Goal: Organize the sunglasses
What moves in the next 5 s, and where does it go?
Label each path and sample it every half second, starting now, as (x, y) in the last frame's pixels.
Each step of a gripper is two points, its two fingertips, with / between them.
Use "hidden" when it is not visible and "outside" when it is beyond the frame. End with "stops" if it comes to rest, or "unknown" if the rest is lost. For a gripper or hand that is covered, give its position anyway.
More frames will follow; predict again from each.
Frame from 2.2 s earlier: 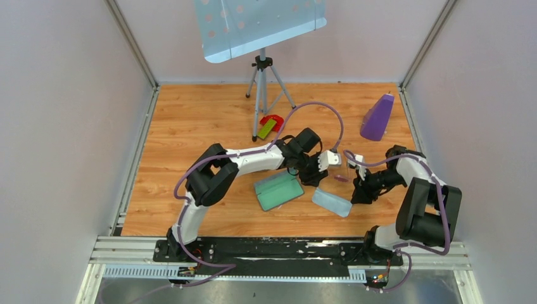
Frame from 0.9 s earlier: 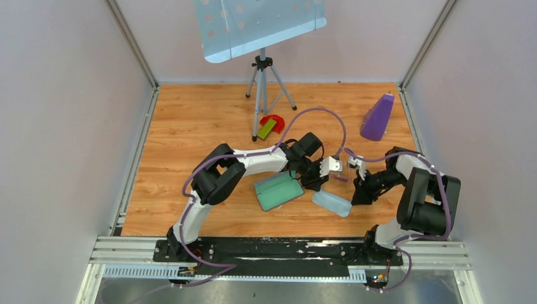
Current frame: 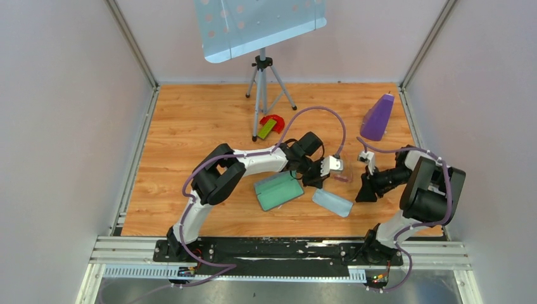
light blue cleaning cloth: (331, 202) (331, 202) (331, 202) (331, 202) (332, 202) (332, 198) (324, 190) (307, 193) (294, 196) (284, 199) (281, 198)
robot's left gripper: (322, 188)/(322, 188) (323, 188)/(323, 188) (322, 189)/(322, 189) (322, 189)/(322, 189) (321, 189)/(321, 189) (316, 185)/(316, 185) (306, 180)/(306, 180) (292, 183)/(292, 183) (270, 195)/(270, 195) (265, 199)/(265, 199) (262, 195)/(262, 195)
robot's right gripper: (356, 200)/(358, 195) (355, 201)/(357, 196) (351, 204)/(352, 200) (350, 204)/(350, 201) (350, 203)/(350, 203) (351, 196)/(351, 196) (342, 191)/(342, 190) (328, 187)/(328, 187) (308, 191)/(308, 191) (301, 192)/(301, 192) (298, 186)/(298, 186)

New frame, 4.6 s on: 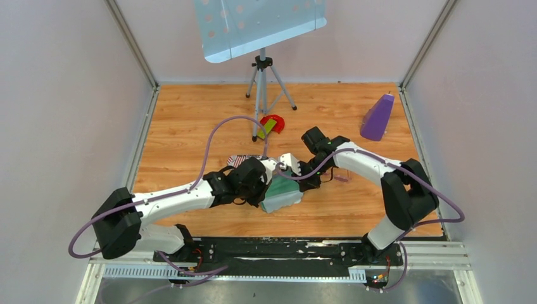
robot's right gripper: (300, 191)/(300, 191) (297, 185)/(297, 185) (299, 184)/(299, 183) (299, 187)/(299, 184) (301, 186)/(300, 180) (307, 181)/(306, 176) (294, 191)/(292, 187) (291, 190)/(288, 185) (288, 185)/(286, 181) stops

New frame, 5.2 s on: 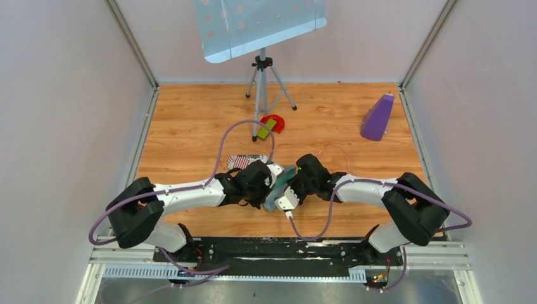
robot's left gripper: (264, 200)/(264, 200) (265, 200)/(265, 200) (269, 197)/(269, 197) (274, 200)/(274, 200) (283, 203)/(283, 203) (282, 204)/(282, 204) (274, 200)/(274, 200) (268, 194)/(268, 194) (265, 193)/(265, 193) (264, 193)/(265, 194) (265, 188)/(270, 191)
robot's right gripper: (287, 182)/(287, 182) (292, 183)/(292, 183) (295, 180)/(295, 180) (301, 182)/(301, 182) (307, 186)/(307, 186) (307, 191)/(307, 191) (301, 186)/(301, 186) (294, 179)/(294, 179) (293, 178)/(293, 178) (292, 179)/(292, 178) (296, 175)/(295, 172)

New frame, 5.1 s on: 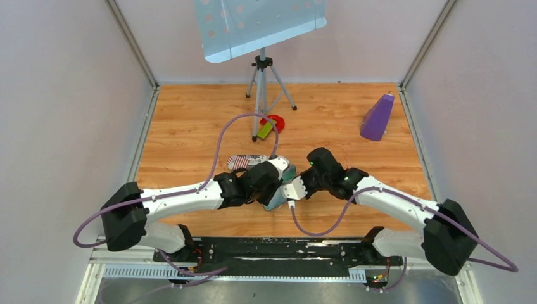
pink sunglasses: (334, 172) (334, 172) (334, 172) (335, 169) (339, 163) (343, 180) (340, 179) (332, 182) (326, 187) (322, 189) (321, 189)
robot's left gripper: (268, 190)/(273, 194) (279, 197)/(285, 203) (278, 191)/(285, 197) (273, 188)/(281, 194) (285, 165)/(298, 171) (301, 171)/(313, 177) (323, 175)/(333, 181) (298, 160)/(310, 171) (297, 190)/(301, 200) (304, 195)/(305, 201) (308, 195)/(309, 200)
robot's right gripper: (302, 176)/(301, 173) (333, 173)/(333, 165) (329, 178)/(330, 171) (331, 174)/(331, 174) (344, 180)/(344, 180) (343, 193)/(343, 193) (336, 189)/(336, 189) (335, 189)/(335, 189) (331, 195)/(331, 195) stops

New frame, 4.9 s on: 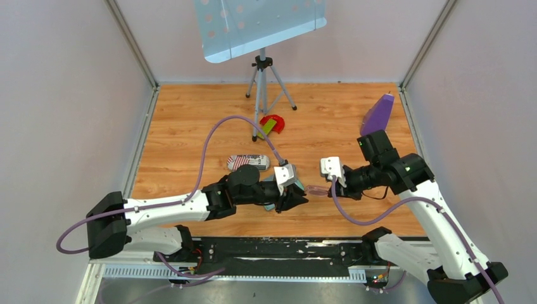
pink sunglasses: (321, 189) (320, 189) (320, 189) (315, 189) (313, 196) (313, 197) (313, 197) (313, 196) (313, 194) (310, 190) (307, 180)
robot's left gripper: (307, 195)/(309, 201) (309, 190)/(310, 195) (310, 193)/(310, 194) (303, 197)/(303, 198) (299, 208)/(299, 209) (298, 208)/(298, 209) (299, 208)/(299, 209) (300, 206)/(300, 207) (299, 200)/(299, 201) (299, 198)/(299, 199) (296, 191)/(296, 191)
robot's right gripper: (328, 194)/(328, 194) (327, 194)/(327, 194) (327, 194)/(327, 194) (334, 194)/(333, 183) (331, 169)/(332, 166) (320, 185)/(320, 181) (323, 170)/(323, 170) (317, 181)/(317, 179) (316, 190)/(315, 187) (318, 188)/(317, 184) (330, 190)/(335, 168)

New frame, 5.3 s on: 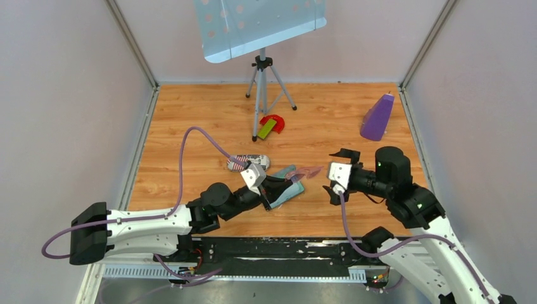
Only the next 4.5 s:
pink sunglasses: (305, 174) (303, 162) (303, 158) (303, 157) (303, 157) (304, 157) (303, 157) (302, 157) (300, 171) (294, 190)
robot's left gripper: (292, 181)/(292, 181) (291, 170)/(291, 171) (292, 168)/(293, 168) (292, 167)/(293, 168) (294, 166)/(294, 166) (294, 165)/(294, 165) (294, 165)/(294, 165) (287, 163)/(296, 169) (229, 162)/(242, 168) (200, 161)/(216, 166)
robot's right gripper: (323, 185)/(328, 155) (314, 179)/(318, 151) (312, 166)/(318, 142) (311, 165)/(315, 146) (310, 164)/(314, 145) (310, 162)/(313, 145) (310, 159)/(313, 146) (312, 160)/(314, 147) (312, 170)/(312, 157) (305, 190)/(301, 178)

